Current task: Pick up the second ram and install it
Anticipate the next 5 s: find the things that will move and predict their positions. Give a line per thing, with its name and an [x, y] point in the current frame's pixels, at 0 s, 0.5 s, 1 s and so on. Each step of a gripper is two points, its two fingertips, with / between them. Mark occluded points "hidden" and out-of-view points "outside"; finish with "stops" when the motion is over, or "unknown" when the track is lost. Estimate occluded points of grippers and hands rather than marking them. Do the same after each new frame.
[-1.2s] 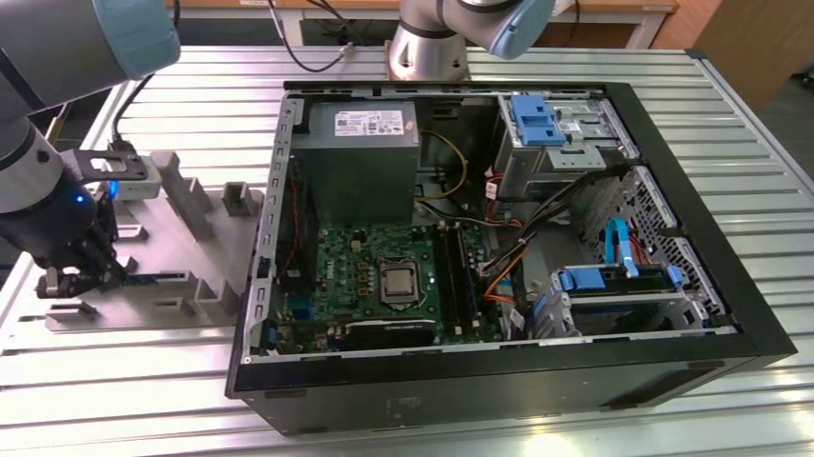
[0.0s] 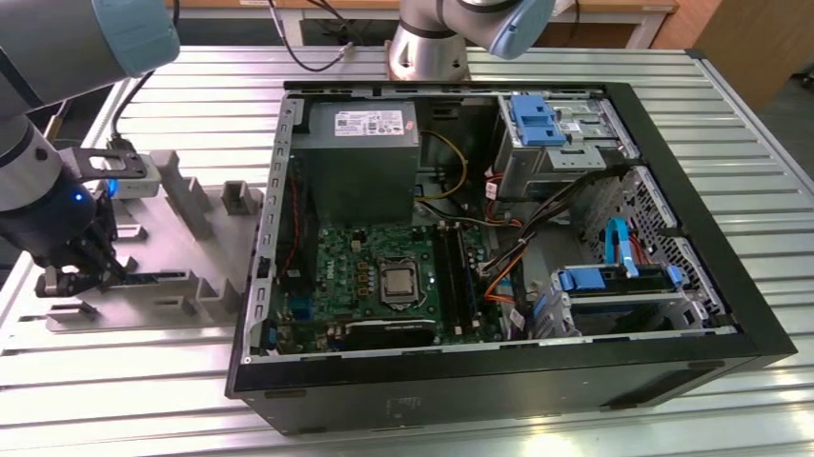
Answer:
blue RAM stick: [126, 281] [126, 281] [124, 279] [122, 275] [117, 271] [111, 265] [104, 258] [95, 249] [84, 239] [72, 227] [60, 216]
gripper: [127, 291]/[126, 293] [127, 291]/[126, 293] [127, 291]/[126, 293] [124, 289]/[124, 291] [119, 285]/[119, 286] [113, 279]/[113, 280] [106, 272]/[106, 274] [98, 264]/[97, 266] [87, 255]/[87, 256] [76, 244]/[76, 246] [65, 234]/[65, 236]

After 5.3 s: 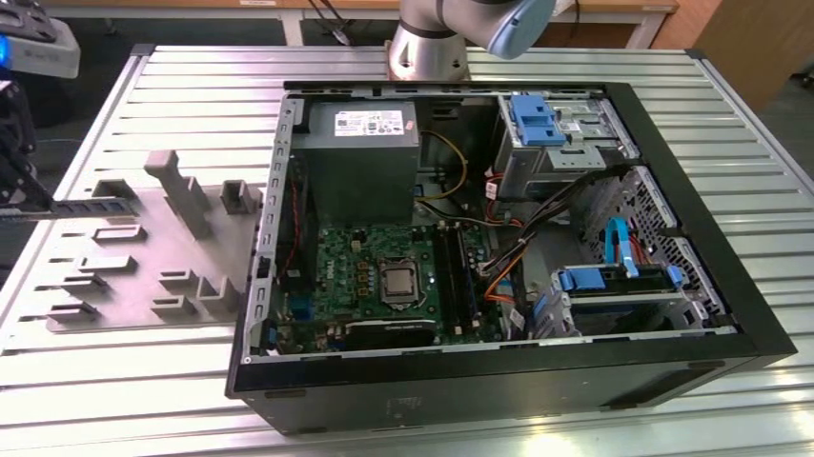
blue RAM stick: [53, 209] [42, 200] [28, 188] [14, 175] [16, 173] [18, 172] [20, 170] [29, 168] [55, 167] [82, 166] [110, 165]
gripper: [59, 229]/[58, 230] [50, 220]/[49, 221] [38, 209]/[37, 210] [25, 197]/[24, 199] [17, 189]/[16, 191] [16, 189]/[15, 190] [20, 188]/[19, 190] [33, 188]/[32, 190] [54, 187]/[54, 189] [81, 187]/[80, 188] [107, 186]/[106, 187]

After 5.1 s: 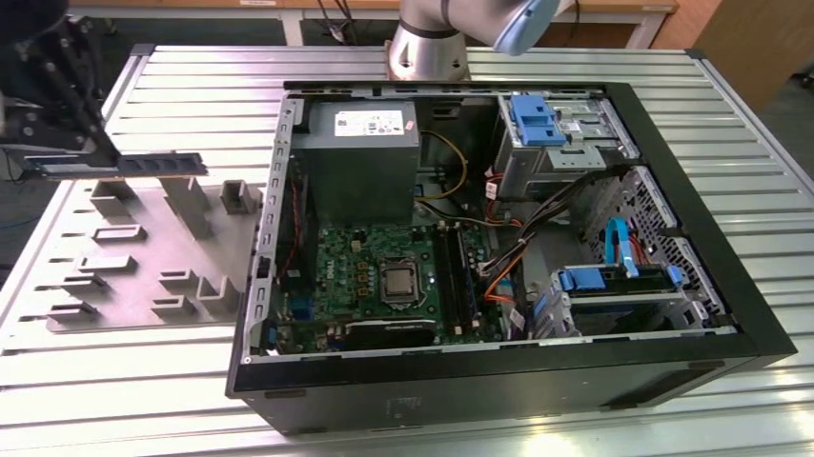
blue RAM stick: [116, 165] [145, 164] [174, 164] [201, 163] [228, 163] [255, 162] [282, 161] [308, 161] [334, 160] [360, 159] [376, 159]
gripper: [112, 185]/[112, 187] [139, 185]/[139, 186] [166, 184]/[166, 185] [192, 183]/[192, 184] [219, 182]/[219, 183] [245, 181]/[245, 183] [271, 180]/[270, 182] [296, 179]/[296, 181] [322, 178]/[322, 180] [347, 177]/[347, 179] [372, 176]/[372, 178]

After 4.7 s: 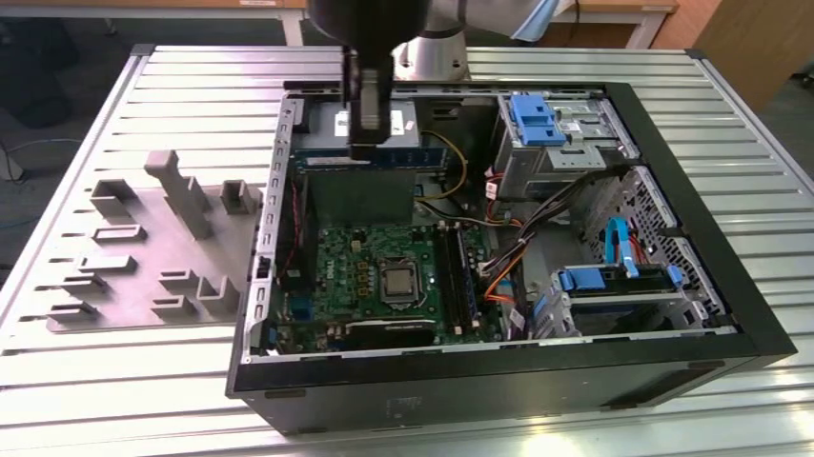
blue RAM stick: [370, 159] [379, 160] [388, 161] [397, 162] [406, 164] [409, 166] [409, 169] [410, 171] [410, 176] [410, 180] [410, 184]
gripper: [357, 177]/[357, 179] [382, 176]/[382, 178] [398, 176]/[398, 177] [398, 176]/[398, 177] [398, 179]/[398, 180] [399, 182]/[399, 183] [400, 184]/[400, 186] [400, 187]/[400, 189] [401, 192]/[401, 193] [401, 196]/[401, 197] [401, 199]/[401, 200]

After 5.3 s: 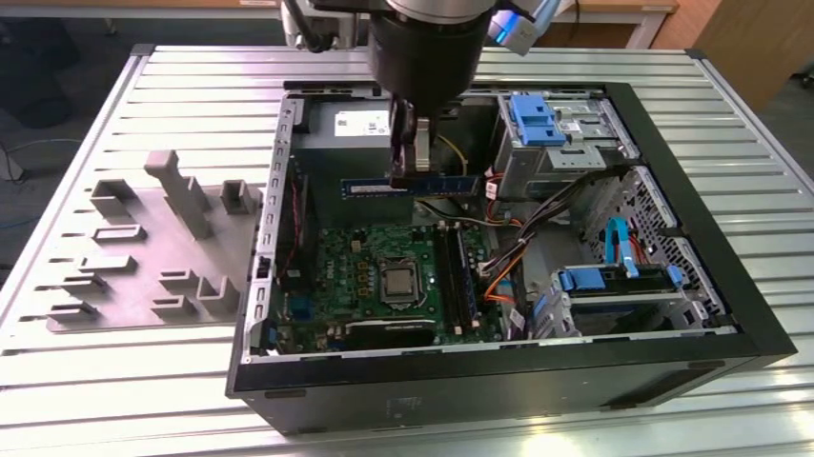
blue RAM stick: [410, 187] [410, 191] [410, 195] [410, 198] [410, 200] stops
gripper: [401, 201]/[402, 203] [402, 206]/[402, 207] [402, 210]/[402, 211] [401, 213]/[402, 214] [401, 215]/[402, 216] stops

